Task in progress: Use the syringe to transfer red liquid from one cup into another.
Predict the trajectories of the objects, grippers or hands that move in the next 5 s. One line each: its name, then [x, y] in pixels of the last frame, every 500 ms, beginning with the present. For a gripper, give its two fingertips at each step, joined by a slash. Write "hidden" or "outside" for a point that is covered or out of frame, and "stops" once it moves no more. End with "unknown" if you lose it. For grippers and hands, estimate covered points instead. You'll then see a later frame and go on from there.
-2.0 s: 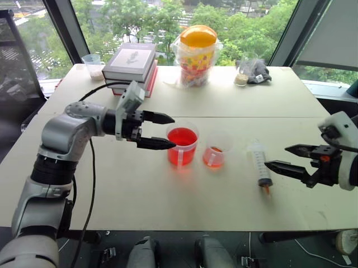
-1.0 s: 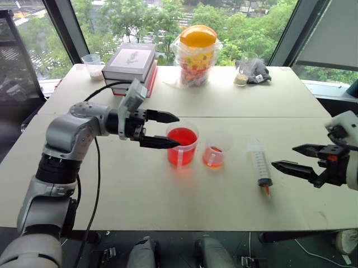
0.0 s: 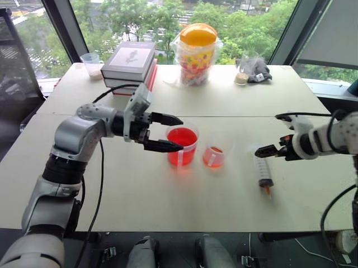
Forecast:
clear plastic syringe: [261, 166] [265, 167] [272, 147] [245, 72] [205, 83] [193, 109] [190, 113] [190, 117] [188, 120] [190, 117] [191, 115]
left gripper: [183, 123]/[184, 148] [184, 123]/[185, 149] [181, 118]/[182, 143] [174, 110]/[176, 133] [165, 95]/[168, 116] [173, 90]/[175, 112] [185, 92]/[186, 115] [199, 95]/[199, 118] [197, 101]/[198, 104] [199, 94]/[200, 97] [200, 90]/[201, 93]
right gripper: [255, 154]/[271, 151] [252, 162]/[262, 157] [259, 145]/[267, 141] [232, 76]/[246, 69] [191, 86]/[208, 81] [180, 111]/[197, 106] [179, 118]/[195, 111] [180, 123]/[194, 114] [177, 125]/[192, 117] [178, 121]/[194, 114] [180, 121]/[194, 114]

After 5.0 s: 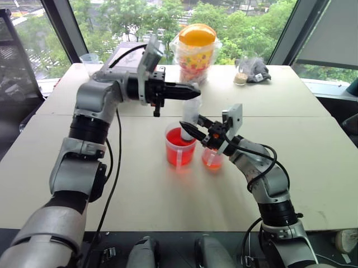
clear plastic syringe: [191, 115] [191, 114] [191, 114] [191, 113] [191, 113] [192, 109] [204, 97] [226, 77] [237, 87] [233, 103] [231, 107]
left gripper: [200, 90]/[201, 93] [200, 90]/[201, 93] [200, 89]/[201, 92] [200, 88]/[201, 90] [200, 87]/[201, 89] [197, 78]/[199, 90] [192, 66]/[196, 91] [189, 64]/[194, 88] [196, 61]/[201, 84] [222, 50]/[227, 74] [237, 55]/[241, 79]
right gripper: [180, 121]/[194, 114] [179, 122]/[194, 115] [179, 122]/[194, 115] [179, 121]/[195, 115] [180, 121]/[195, 114] [181, 118]/[196, 111] [190, 108]/[207, 101] [208, 90]/[228, 84] [219, 96]/[239, 92] [216, 114]/[235, 109] [215, 116]/[233, 111]

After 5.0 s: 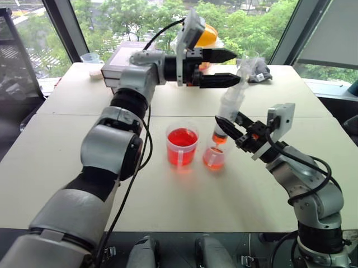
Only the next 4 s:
clear plastic syringe: [231, 107] [232, 108] [232, 109] [230, 111] [228, 113] [228, 113] [228, 111] [254, 68] [265, 116]
left gripper: [237, 55]/[241, 79] [241, 61]/[244, 84] [245, 74]/[246, 79] [242, 78]/[243, 82] [239, 82]/[239, 85] [239, 82]/[239, 85] [204, 66]/[209, 87] [185, 89]/[185, 111] [183, 101]/[183, 125]
right gripper: [215, 116]/[233, 111] [216, 117]/[234, 112] [217, 117]/[235, 112] [216, 117]/[234, 111] [214, 117]/[232, 111] [215, 117]/[232, 111] [214, 114]/[232, 108] [239, 71]/[256, 66] [253, 115]/[263, 112]

